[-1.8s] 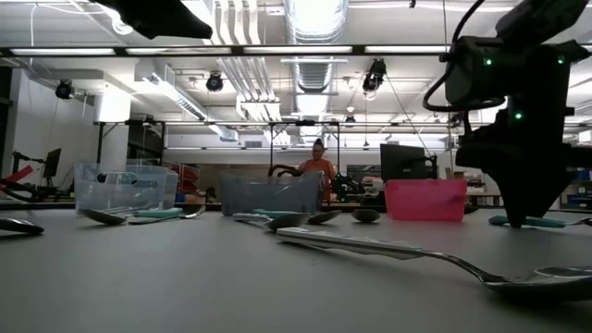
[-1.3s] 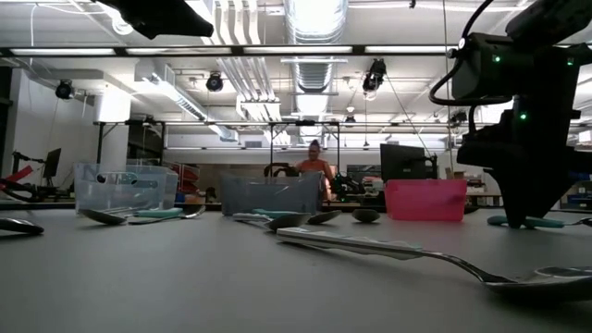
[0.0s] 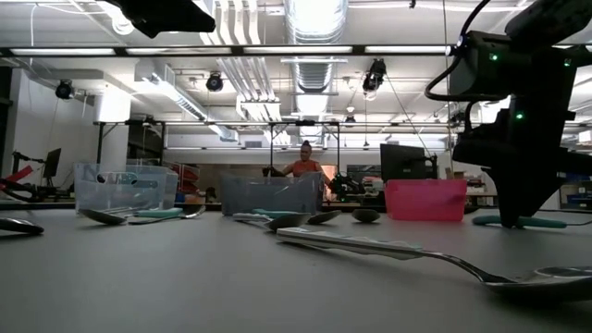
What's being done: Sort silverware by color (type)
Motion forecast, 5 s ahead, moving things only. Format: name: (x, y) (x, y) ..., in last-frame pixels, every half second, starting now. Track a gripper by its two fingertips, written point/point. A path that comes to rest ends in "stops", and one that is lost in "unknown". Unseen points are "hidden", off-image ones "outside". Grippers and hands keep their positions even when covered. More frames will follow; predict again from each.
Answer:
spoon with solid teal handle: (538, 222) (484, 170) (417, 93) (383, 23) hidden hidden hidden hidden hidden hidden hidden
robot's left gripper: (212, 27)/(211, 25) (213, 14)/(211, 10) outside outside outside outside outside outside outside outside outside
robot's right gripper: (515, 232)/(520, 231) (451, 165)/(455, 167) (370, 66)/(371, 70) outside outside outside outside outside outside outside outside

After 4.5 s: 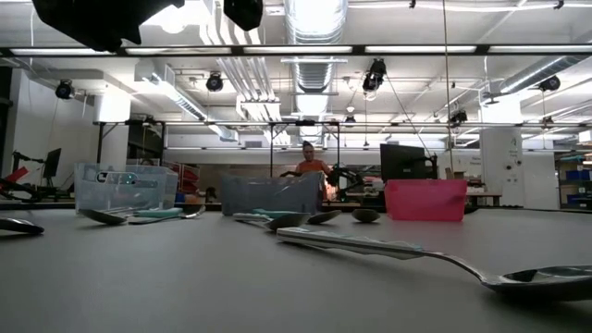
spoon with solid teal handle: hidden hidden hidden hidden (268, 53) (279, 57) (292, 54) (297, 44) (297, 43) (295, 42) (292, 42)
robot's left gripper: outside outside outside outside (204, 23)/(204, 23) (223, 40)/(223, 40) (233, 42)/(233, 42) (236, 29)/(236, 29) (236, 30)/(236, 30) (237, 29)/(237, 29) (234, 29)/(237, 22)
robot's right gripper: outside outside outside outside (315, 32)/(323, 24) (292, 12)/(302, 9) (273, 41)/(282, 35) (276, 51)/(285, 45) (276, 51)/(284, 45) (278, 49)/(280, 48) (278, 45)/(280, 44)

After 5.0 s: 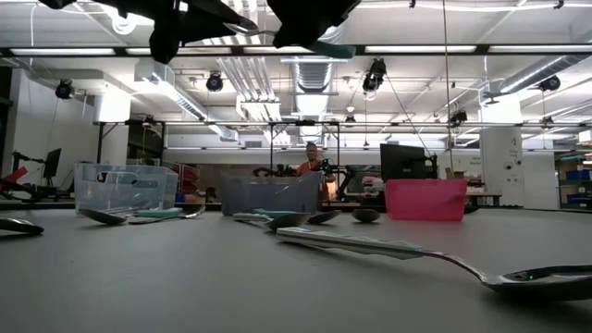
spoon with solid teal handle: (292, 42) (321, 75) (349, 109) (398, 123) (423, 139) (428, 159) (430, 171) (433, 183) (429, 196) (428, 203) (428, 203)
robot's left gripper: (234, 29)/(237, 22) (213, 8)/outside (198, 20)/(203, 13) (194, 27)/(199, 23) (194, 27)/(199, 23) (194, 27)/(199, 23) (194, 27)/(199, 22) (193, 27)/(199, 23) (193, 27)/(199, 23) (193, 28)/(199, 23) (175, 76)/(181, 69)
robot's right gripper: (278, 45)/(280, 44) (301, 74)/(304, 74) (330, 117)/(333, 118) (392, 138)/(395, 138) (413, 150)/(416, 151) (427, 177)/(430, 178) (421, 187)/(424, 187) (421, 199)/(424, 199) (416, 198)/(422, 198) (406, 178)/(410, 178) (389, 134)/(392, 134)

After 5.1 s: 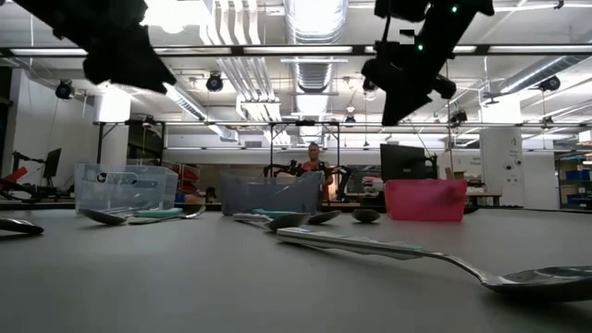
robot's left gripper: (166, 90)/(173, 82) (147, 121)/(153, 106) (121, 146)/(131, 131) (135, 156)/(147, 147) (133, 174)/(144, 169) (155, 155)/(153, 158) (207, 120)/(206, 127) (235, 131)/(229, 137) (268, 165)/(258, 172) (268, 201)/(254, 208) (268, 222)/(254, 227)
robot's right gripper: (384, 126)/(387, 126) (334, 96)/(337, 97) (329, 98)/(331, 98) (329, 99)/(330, 98) (325, 99)/(327, 101) (297, 74)/(299, 77) (302, 81)/(303, 83) (329, 93)/(329, 93) (347, 97)/(346, 98) (354, 76)/(353, 77) (354, 81)/(353, 82)

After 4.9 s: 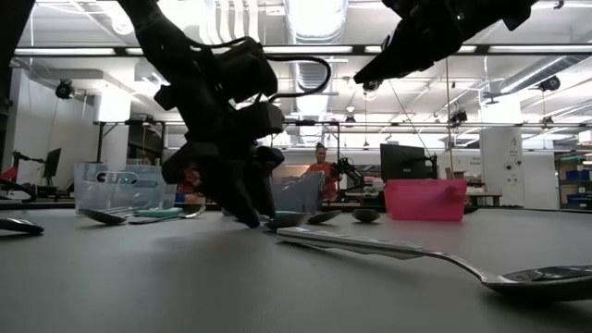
spoon with teal and white patterned handle: (272, 220) (262, 219) (267, 149) (249, 81) (226, 51) (208, 36) (189, 21) (181, 29) (180, 40) (190, 56) (195, 64)
robot's left gripper: (268, 220)/(253, 226) (265, 222)/(264, 222) (285, 148)/(285, 148) (262, 69)/(263, 69) (242, 43)/(243, 43) (238, 34)/(238, 34) (216, 10)/(216, 9) outside (205, 20)/(205, 20) (206, 47)/(207, 47) (205, 63)/(206, 64)
robot's right gripper: (354, 81)/(353, 81) (354, 81)/(353, 82) (353, 80)/(353, 81) (349, 71)/(348, 72) (346, 67)/(346, 68) (346, 66)/(345, 67) (341, 57)/(341, 59) (315, 71)/(316, 73) (295, 116)/(296, 117) (284, 92)/(286, 95) (263, 50)/(267, 58)

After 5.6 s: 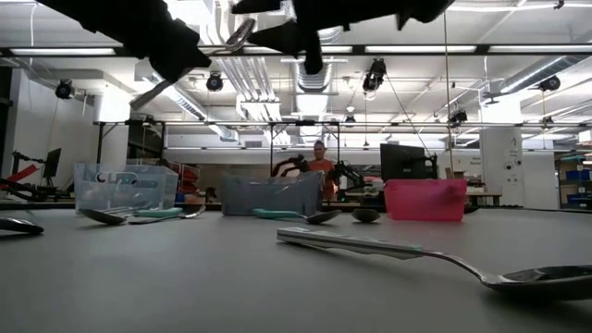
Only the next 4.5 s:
spoon with teal and white patterned handle: (195, 65) (195, 65) (194, 74) (212, 102) (235, 136) (249, 155) stops
robot's left gripper: (205, 60)/(206, 60) (204, 58)/(205, 59) (207, 60)/(209, 62) (215, 62)/(220, 65) (210, 67)/(209, 59) (209, 102)/(212, 96) (214, 111)/(218, 107) (232, 125)/(234, 126) (232, 142)/(236, 143) (233, 138)/(237, 139)
robot's right gripper: (231, 14)/(243, 38) (223, 28)/(230, 37) (228, 39)/(229, 40) (250, 69)/(250, 69) (254, 96)/(254, 96) (250, 96)/(250, 96) stops

